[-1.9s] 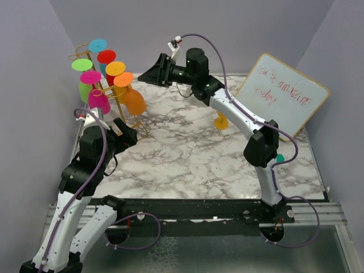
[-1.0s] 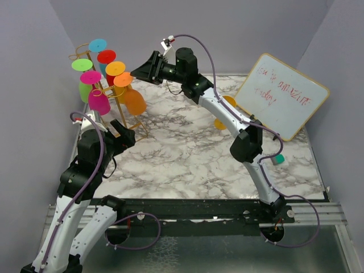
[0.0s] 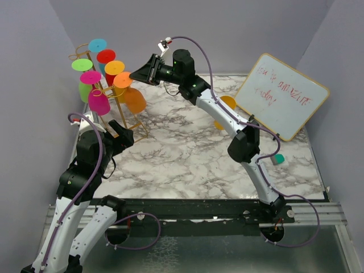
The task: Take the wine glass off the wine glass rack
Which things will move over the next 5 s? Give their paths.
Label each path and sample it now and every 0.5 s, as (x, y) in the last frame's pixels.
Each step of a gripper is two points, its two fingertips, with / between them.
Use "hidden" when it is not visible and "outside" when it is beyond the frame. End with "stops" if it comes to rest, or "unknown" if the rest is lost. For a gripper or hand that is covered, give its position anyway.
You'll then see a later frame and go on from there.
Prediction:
orange wine glass: (132, 95) (129, 90) (129, 86) (130, 85) (133, 85) (142, 87) (152, 89) (160, 95) (162, 111) (164, 127) (160, 126)
yellow wine glass: (121, 85) (116, 82) (114, 81) (114, 82) (117, 82) (119, 83) (121, 83) stops
robot's left gripper: (114, 139)/(131, 131) (114, 139)/(131, 131) (114, 139)/(131, 131) (114, 139)/(131, 131) (114, 139)/(131, 130) (114, 139)/(131, 130) (116, 138)/(133, 130) (132, 132)/(148, 127) (147, 127)/(157, 126) (157, 129)/(163, 129) (162, 131)/(163, 131)
robot's right gripper: (129, 78)/(130, 78) (130, 77)/(130, 77) (131, 74)/(131, 74) (134, 70)/(134, 70) (137, 70)/(137, 70) (141, 68)/(141, 68) (148, 68)/(148, 68) (162, 90)/(162, 90) (171, 121)/(171, 121) stops

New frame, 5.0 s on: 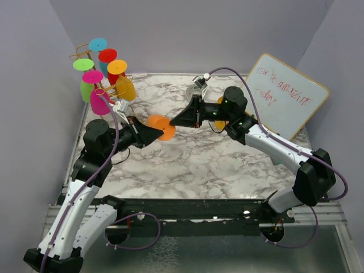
orange wine glass: (160, 126) (156, 127) (158, 127) (159, 128) (159, 130) (164, 132) (172, 135) (179, 133) (182, 134) (182, 137) (185, 139)
robot's left gripper: (162, 131)/(163, 131) (163, 134)/(163, 134) (164, 136)/(167, 138) (166, 139)/(166, 139) (163, 153)/(163, 153) (165, 159)/(165, 159) (168, 166)/(168, 166) (171, 162)/(171, 162) (171, 162)/(171, 162) (171, 166)/(171, 166) (171, 167)/(171, 167)
robot's right gripper: (170, 123)/(170, 123) (171, 130)/(170, 129) (172, 132)/(172, 132) (173, 133)/(172, 132) (185, 118)/(186, 113) (187, 121)/(187, 114) (196, 99)/(203, 89) (197, 117)/(191, 112) (192, 127)/(186, 124) (192, 127)/(188, 126) (192, 128)/(192, 128)

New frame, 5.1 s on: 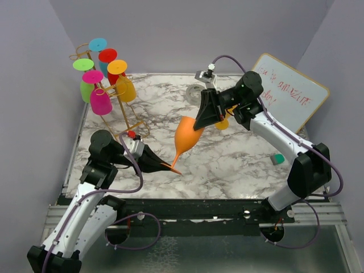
orange wine glass: (185, 139) (184, 140) (181, 134) (186, 128) (198, 117) (201, 114) (200, 107) stops
robot's left gripper: (171, 167)/(171, 167) (171, 161)/(170, 169) (165, 150)/(169, 174) (157, 140)/(169, 157) (139, 135)/(157, 142) (134, 133)/(153, 139) (135, 136)/(154, 141) (124, 137)/(144, 136) (124, 140)/(144, 137) (125, 142)/(145, 139) (127, 147)/(144, 140)
robot's right gripper: (193, 128)/(193, 128) (191, 130)/(191, 130) (186, 127)/(186, 127) (186, 123)/(186, 123) (194, 115)/(195, 115) (195, 111)/(195, 111) (194, 107)/(194, 107) (196, 106)/(196, 106) (195, 107)/(197, 106) (192, 106)/(198, 104) (190, 102)/(199, 98)

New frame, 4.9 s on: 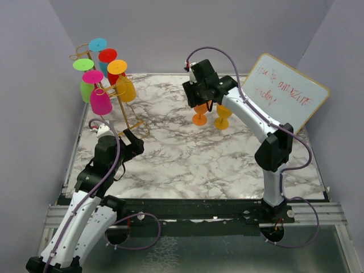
pink wine glass: (98, 96) (98, 96) (98, 96) (98, 96) (98, 96) (103, 96) (110, 98) (120, 102) (128, 104) (130, 105) (133, 105)
gold wire glass rack: (113, 96) (113, 96) (113, 96) (113, 96) (113, 96) (117, 97) (123, 99) (132, 103) (139, 105) (141, 106) (143, 107)
green wine glass: (88, 84) (88, 84) (88, 84) (88, 84) (88, 84) (92, 84) (97, 87) (107, 91) (114, 93) (117, 94) (119, 94)
blue wine glass: (105, 61) (105, 61) (105, 61) (105, 61) (105, 61) (107, 62) (113, 63) (121, 65) (127, 66) (129, 67) (131, 68)
red wine glass: (114, 71) (114, 71) (114, 71) (114, 71) (114, 71) (117, 72) (123, 73) (132, 76) (138, 78) (141, 79) (143, 79)
yellow wine glass: (123, 84) (123, 84) (123, 84) (123, 84) (123, 84) (127, 84) (133, 86) (143, 88) (151, 90) (153, 90) (155, 91)
robot's left gripper: (125, 148)/(142, 141) (142, 140)/(158, 137) (142, 133)/(159, 130) (145, 133)/(162, 130) (148, 131)/(165, 130) (155, 130)/(170, 132) (162, 131)/(175, 135) (170, 134)/(182, 139) (180, 133)/(193, 138) (181, 133)/(195, 139) (182, 136)/(195, 143)
robot's right gripper: (189, 104)/(198, 100) (193, 101)/(204, 97) (201, 100)/(213, 95) (201, 103)/(214, 98) (204, 106)/(217, 101) (206, 110)/(219, 104) (208, 110)/(221, 103) (208, 110)/(221, 104) stops

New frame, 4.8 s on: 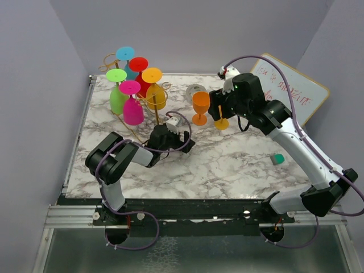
robot's left gripper: (181, 136)/(195, 142) (182, 135)/(196, 143) (182, 131)/(196, 139) (182, 134)/(196, 144) (181, 151)/(194, 163) (156, 134)/(174, 141) (151, 111)/(173, 117) (134, 79)/(160, 79) (107, 87)/(127, 81) (117, 93)/(130, 87) (121, 90)/(128, 86)
robot's right gripper: (209, 110)/(223, 104) (209, 111)/(223, 105) (210, 111)/(225, 105) (210, 111)/(225, 105) (211, 110)/(228, 104) (210, 105)/(229, 101) stops

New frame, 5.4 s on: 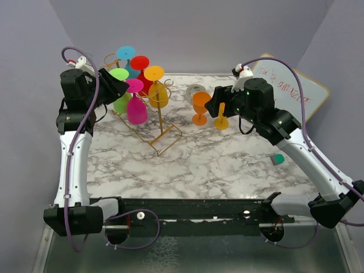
pink wine glass: (135, 104) (132, 102) (128, 101) (125, 99) (127, 100) (127, 100) (125, 102) (122, 103) (118, 104) (113, 109) (110, 114)
green wine glass: (121, 93) (118, 91) (115, 88) (114, 85) (114, 86) (114, 88) (115, 89) (116, 90) (122, 93) stops
robot's left gripper: (122, 87)/(128, 84) (124, 87)/(127, 85) (125, 85)/(125, 84) (125, 84)/(125, 84) (127, 85)/(127, 85) (125, 86)/(125, 86) (123, 87)/(123, 87) (120, 88)/(120, 88) (118, 88)/(118, 88) (112, 93)/(112, 93) (118, 113)/(118, 113)
robot's right gripper: (206, 104)/(224, 100) (205, 104)/(223, 100) (205, 104)/(223, 100) (205, 104)/(222, 100) (204, 104)/(222, 101) (204, 104)/(222, 101) (204, 104)/(222, 101) (204, 105)/(222, 101) (204, 105)/(222, 102) (203, 106)/(220, 103) (197, 113)/(212, 110)

